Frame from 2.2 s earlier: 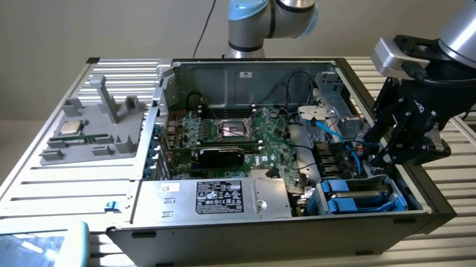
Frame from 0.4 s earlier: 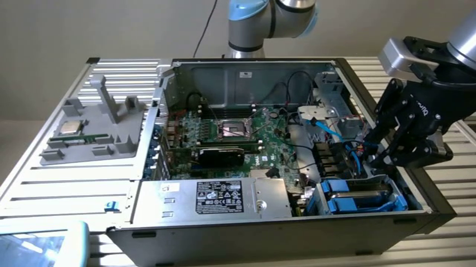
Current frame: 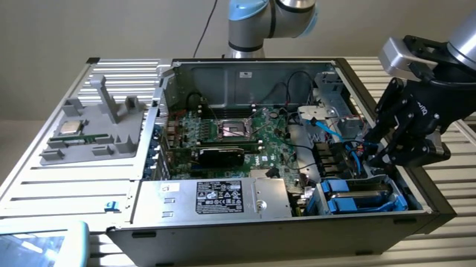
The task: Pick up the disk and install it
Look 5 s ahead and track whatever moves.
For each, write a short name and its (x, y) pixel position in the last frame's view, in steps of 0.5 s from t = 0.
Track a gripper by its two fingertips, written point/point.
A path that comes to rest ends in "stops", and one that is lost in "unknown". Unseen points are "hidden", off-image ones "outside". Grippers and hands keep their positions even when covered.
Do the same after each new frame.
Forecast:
gripper: (369, 142)/(376, 163) (369, 142)/(375, 163) (370, 143)/(375, 165) (370, 142)/(374, 164) (370, 142)/(373, 163) (370, 142)/(372, 162) (369, 146)/(370, 158) (369, 146)/(370, 158) (369, 145)/(370, 157) (367, 143)/(368, 156) (365, 143)/(366, 156)

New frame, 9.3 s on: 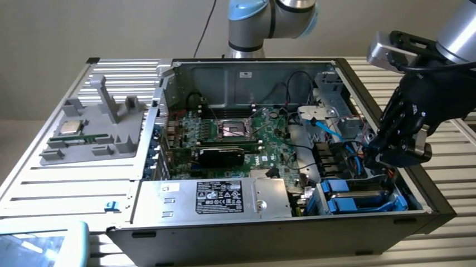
gripper: (372, 154)/(372, 165) (372, 154)/(372, 165) (372, 154)/(372, 165) (372, 150)/(372, 168) (372, 148)/(372, 170) (372, 148)/(372, 170) (373, 148)/(373, 169) (374, 146)/(374, 167) (376, 143)/(377, 164) (378, 139)/(379, 161) (381, 136)/(381, 158)

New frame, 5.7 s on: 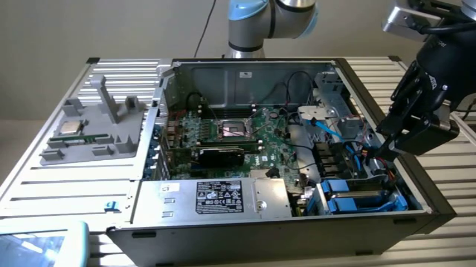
gripper: (383, 133)/(384, 155) (383, 133)/(384, 155) (383, 133)/(384, 155) (383, 133)/(384, 155) (382, 133)/(386, 156) (381, 133)/(387, 157) (378, 134)/(385, 158) (375, 136)/(383, 161) (376, 139)/(384, 164) stops

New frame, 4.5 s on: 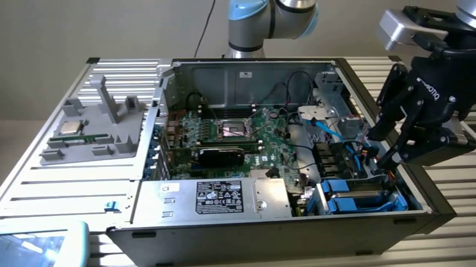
gripper: (374, 139)/(385, 165) (373, 140)/(387, 166) (372, 141)/(389, 167) (371, 141)/(390, 167) (370, 141)/(391, 167) (370, 142)/(393, 167) (370, 140)/(394, 165) (370, 142)/(395, 167) (371, 145)/(395, 170) (372, 146)/(397, 172) (374, 147)/(398, 174)

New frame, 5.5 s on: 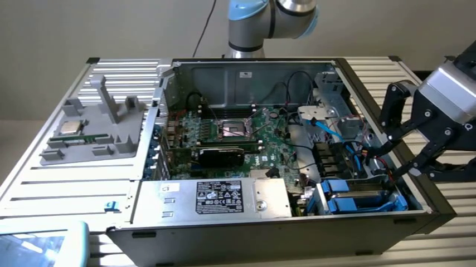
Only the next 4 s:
gripper: (378, 151)/(399, 175) (382, 158)/(397, 176) (381, 161)/(396, 179) (380, 165)/(395, 183) (379, 168)/(394, 186) (379, 172)/(395, 189) (382, 173)/(398, 191) stops

